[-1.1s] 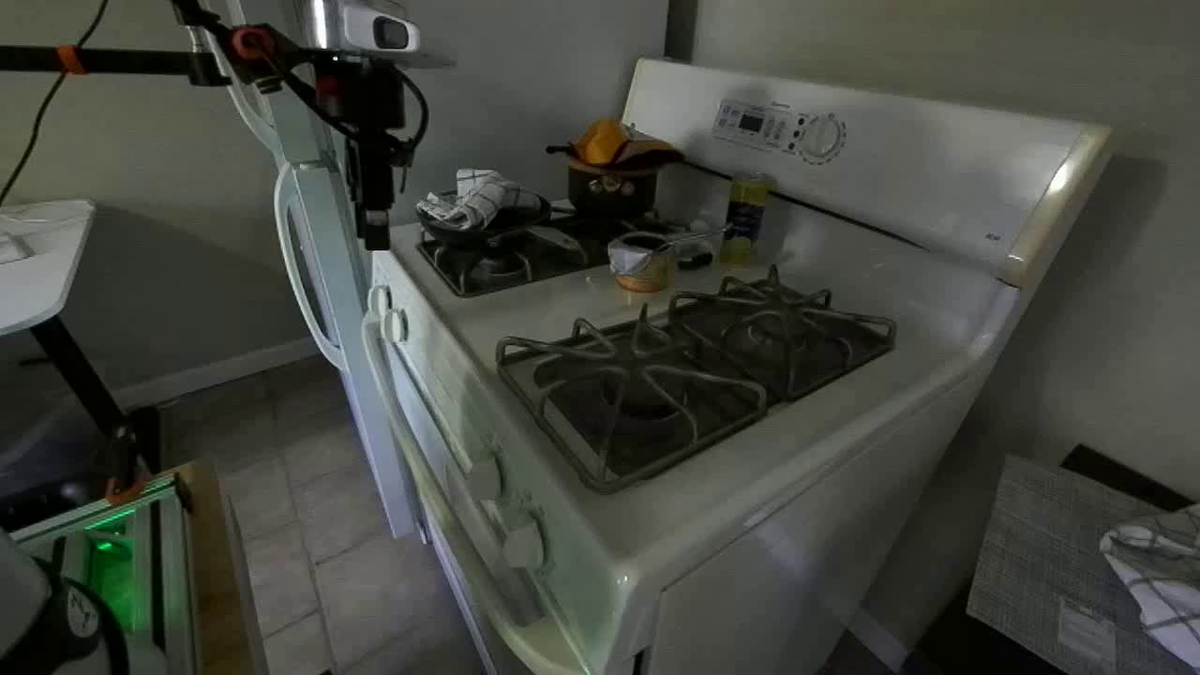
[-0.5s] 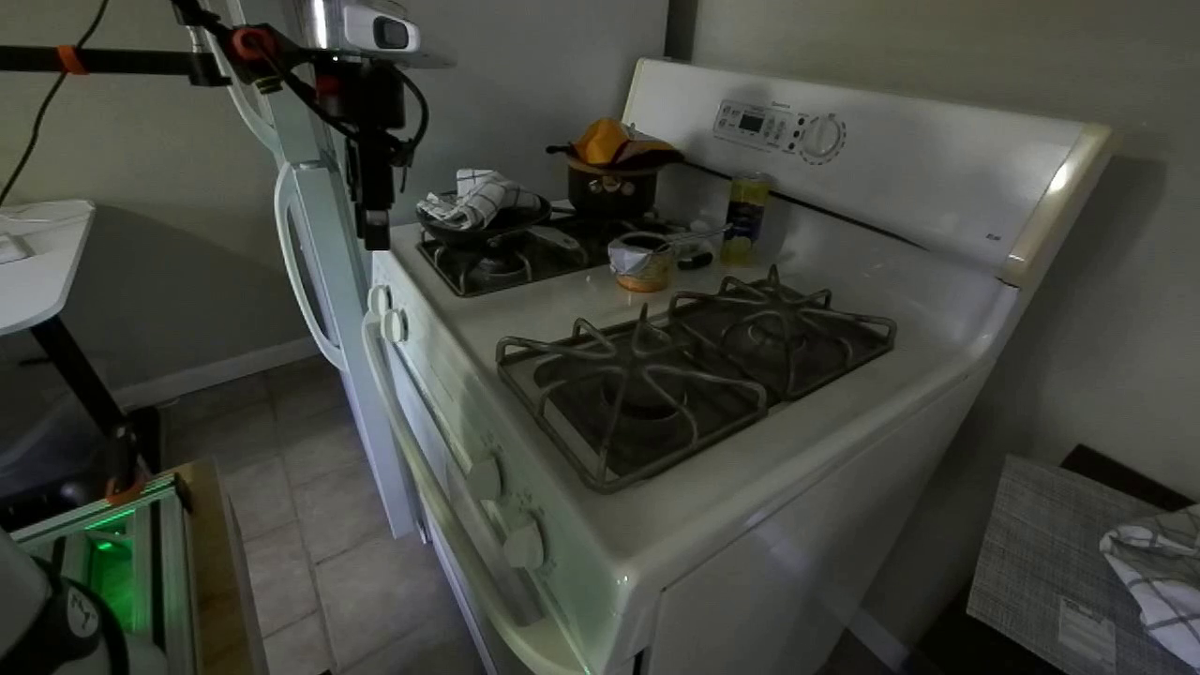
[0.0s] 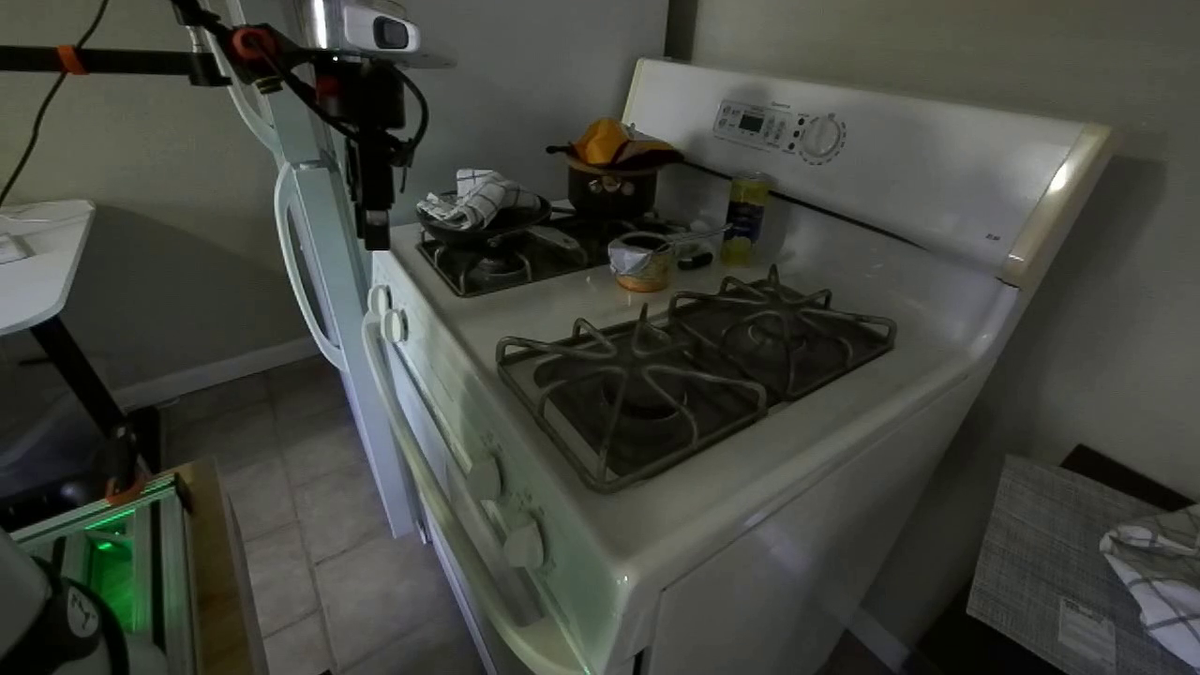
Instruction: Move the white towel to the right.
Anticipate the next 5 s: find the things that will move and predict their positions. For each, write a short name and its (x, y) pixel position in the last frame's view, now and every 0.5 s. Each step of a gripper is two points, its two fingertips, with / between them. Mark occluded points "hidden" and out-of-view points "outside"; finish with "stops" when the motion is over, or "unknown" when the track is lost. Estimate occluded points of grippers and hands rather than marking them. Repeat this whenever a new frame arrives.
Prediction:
gripper: (379, 248)/(370, 237) (382, 245)/(372, 234) (448, 160)/(420, 159) (503, 122)/(469, 121) (505, 116)/(466, 115) (513, 114)/(460, 109) (508, 124)/(454, 118) (511, 174)/(460, 159) (504, 202)/(454, 179) (492, 206)/(463, 191) (483, 201)/(477, 198)

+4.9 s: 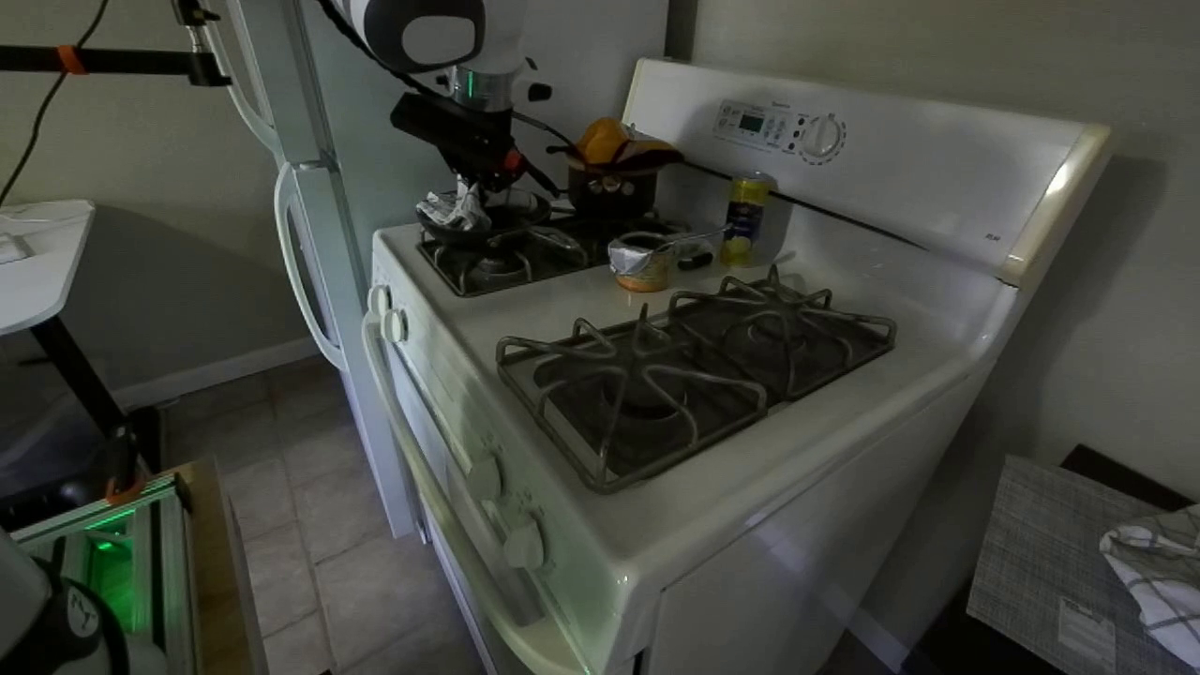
white checked towel: (472, 204) (479, 187) (527, 118) (524, 161) (521, 204) (521, 235) (533, 251) (562, 275) (579, 311) (605, 340) (619, 354)
gripper: (483, 202)/(476, 199) (488, 172)/(482, 169) (528, 97)/(521, 94) (590, 93)/(583, 90) (540, 175)/(535, 170) (507, 197)/(504, 191) (531, 223)/(525, 217) (561, 240)/(554, 234) (578, 287)/(572, 281) (629, 336)/(622, 330) (666, 379)/(641, 367)

